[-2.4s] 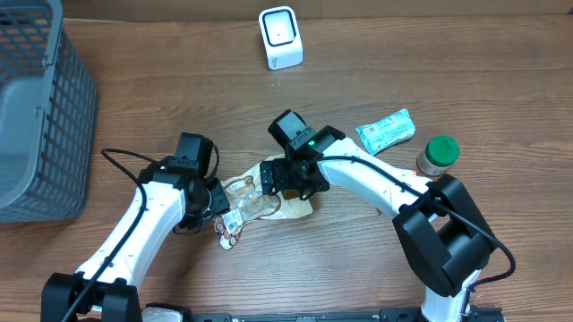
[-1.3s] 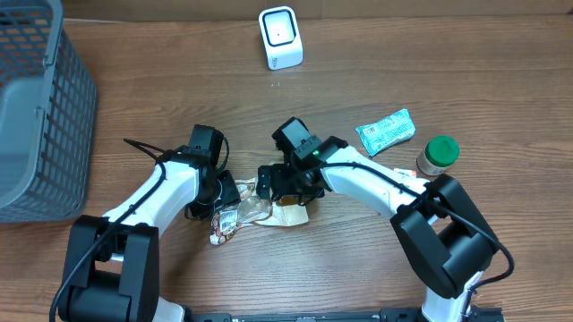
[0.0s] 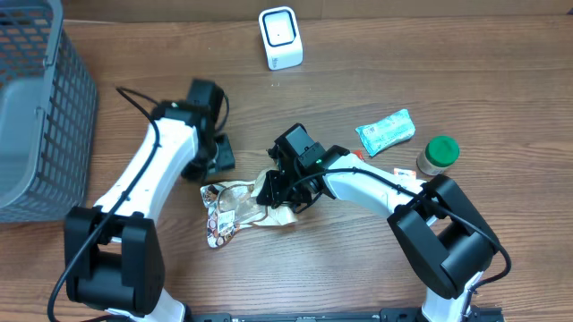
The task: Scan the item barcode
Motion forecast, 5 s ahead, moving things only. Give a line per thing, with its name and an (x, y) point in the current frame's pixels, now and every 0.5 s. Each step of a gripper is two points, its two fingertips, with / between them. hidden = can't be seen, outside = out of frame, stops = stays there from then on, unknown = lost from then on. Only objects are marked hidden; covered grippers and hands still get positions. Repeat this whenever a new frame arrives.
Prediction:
beige snack pouch with clear window: (249, 205) (249, 205) (249, 203) (248, 160) (248, 43) hidden hidden hidden (272, 13) (273, 14) (283, 18)
robot's left gripper: (204, 174)/(224, 168) (151, 148)/(194, 131) (130, 147)/(173, 129) stops
robot's right gripper: (261, 203)/(268, 203) (260, 202)/(270, 202) (261, 201)/(267, 201) (258, 161)/(265, 158) (279, 39)/(288, 32) outside outside outside (272, 16)/(274, 9) (270, 19)/(273, 12) (282, 14)/(286, 7)

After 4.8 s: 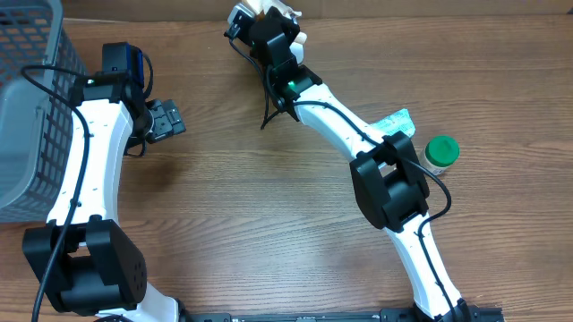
beige snack pouch with clear window: (273, 14) (309, 41) (344, 101) (348, 138) (343, 144) stops
robot's right gripper: (272, 17)/(276, 11) (320, 22)/(328, 16) (365, 106)/(373, 104) (354, 115)/(389, 110) (350, 114)/(393, 109) (350, 114)/(393, 109) (349, 110)/(391, 105) (366, 87)/(415, 78) (405, 99)/(466, 83) (454, 153)/(527, 127) (491, 254)/(568, 222)

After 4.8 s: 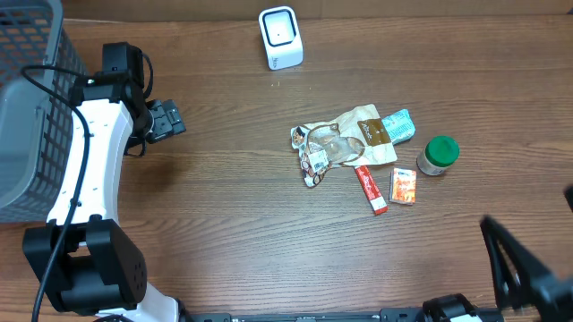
robot's left gripper: (130, 146)/(173, 129) (130, 146)/(173, 129) (130, 146)/(173, 129) (130, 146)/(173, 129) (130, 146)/(173, 129) (130, 146)/(173, 129) (130, 146)/(173, 129) (114, 131)/(163, 111) (35, 197)/(101, 170) (89, 231)/(144, 208) (87, 205)/(137, 187)
robot's right gripper: (488, 216)/(567, 185) (464, 263)/(532, 237) (425, 201)/(486, 181) (398, 183)/(450, 165) (385, 190)/(431, 176) (391, 188)/(437, 175) stops

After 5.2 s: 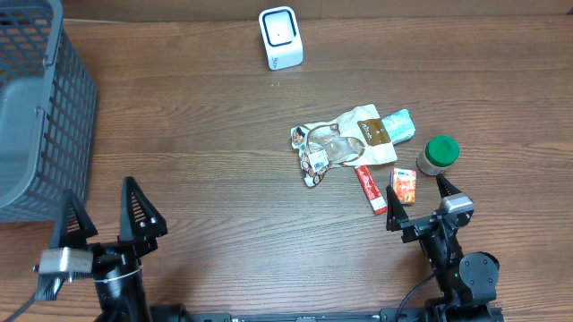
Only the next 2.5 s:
robot's left gripper: (70, 189)/(122, 178) (100, 183)/(146, 173) (129, 195)/(176, 185) stops

